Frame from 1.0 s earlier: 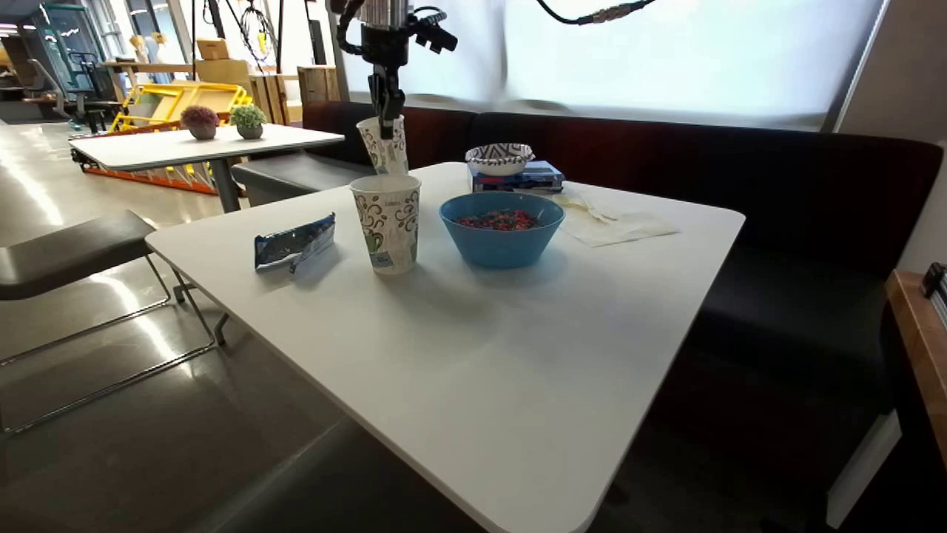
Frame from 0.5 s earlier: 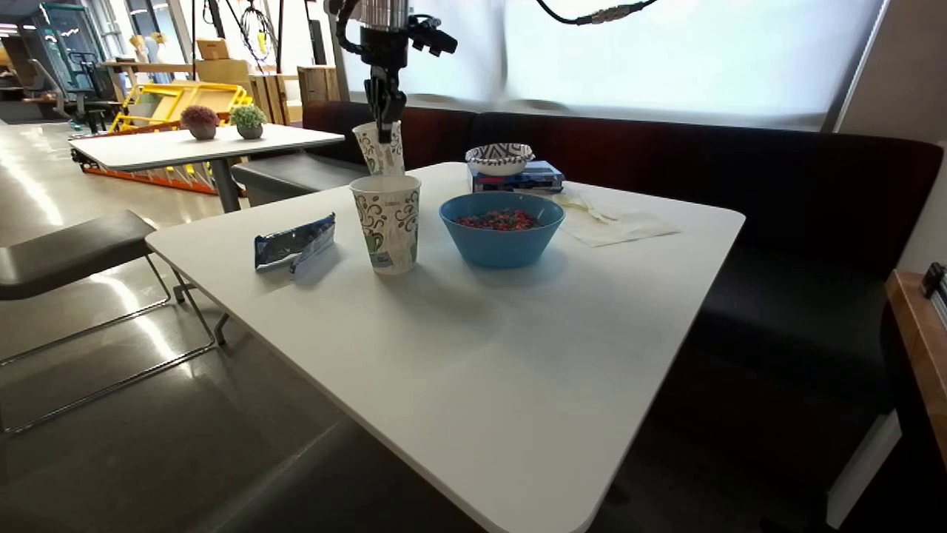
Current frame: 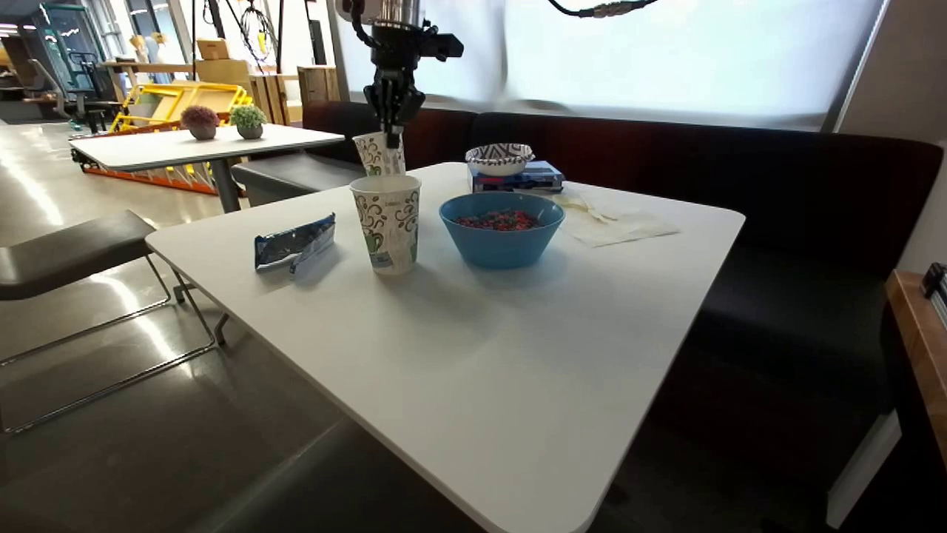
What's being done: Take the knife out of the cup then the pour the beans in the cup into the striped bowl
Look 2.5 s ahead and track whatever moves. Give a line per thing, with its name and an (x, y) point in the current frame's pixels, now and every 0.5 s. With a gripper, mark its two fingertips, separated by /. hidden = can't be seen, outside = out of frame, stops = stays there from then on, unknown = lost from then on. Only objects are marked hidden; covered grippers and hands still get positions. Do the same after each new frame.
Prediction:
patterned paper cup: (385, 167) (386, 176) (395, 183) (405, 188) (413, 192) (413, 192)
gripper: (392, 149)/(394, 149) (400, 157)/(403, 157) (410, 161)/(413, 161) (421, 165)/(426, 165) (391, 145)/(428, 144) (355, 67)/(404, 76)

